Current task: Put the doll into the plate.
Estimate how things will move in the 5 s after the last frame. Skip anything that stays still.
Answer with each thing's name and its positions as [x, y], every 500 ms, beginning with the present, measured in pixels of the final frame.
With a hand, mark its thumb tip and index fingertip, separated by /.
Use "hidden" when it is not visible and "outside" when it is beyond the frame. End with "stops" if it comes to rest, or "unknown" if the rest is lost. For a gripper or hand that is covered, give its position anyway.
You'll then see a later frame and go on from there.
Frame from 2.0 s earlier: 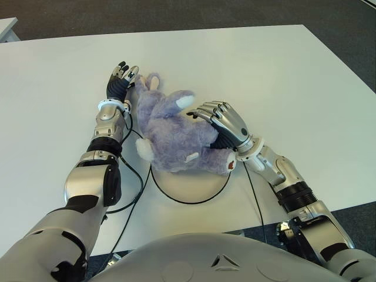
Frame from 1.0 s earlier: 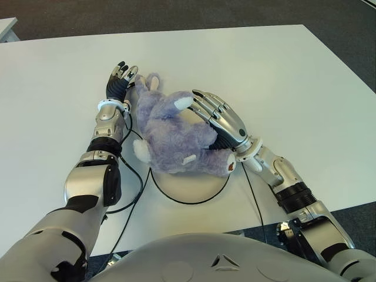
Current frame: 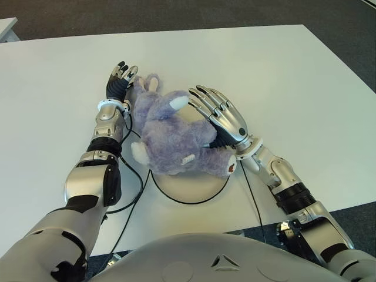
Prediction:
purple plush rabbit: [175, 135] [174, 133] [173, 132] [173, 130] [173, 124] [173, 120] [176, 124] [178, 126] stops
right robot hand: [189, 145]/[186, 100] [188, 143]/[185, 98] [187, 141]/[184, 95] [185, 137]/[183, 91] [186, 129]/[185, 83] [187, 124]/[186, 78] [188, 121]/[189, 75] [187, 119]/[186, 75] [186, 118]/[184, 73] [187, 112]/[190, 66] [193, 96]/[199, 58]

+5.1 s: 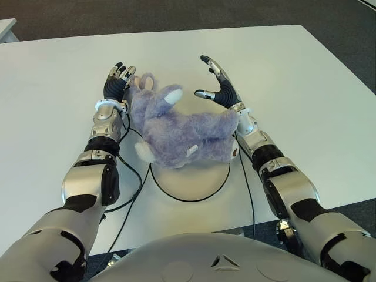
right robot hand: [195, 93]/[201, 56] [202, 87]/[210, 57] [208, 82]/[219, 57] [216, 77]/[228, 57] [225, 73]/[237, 58] [233, 71]/[246, 59] [237, 71]/[250, 60] stops

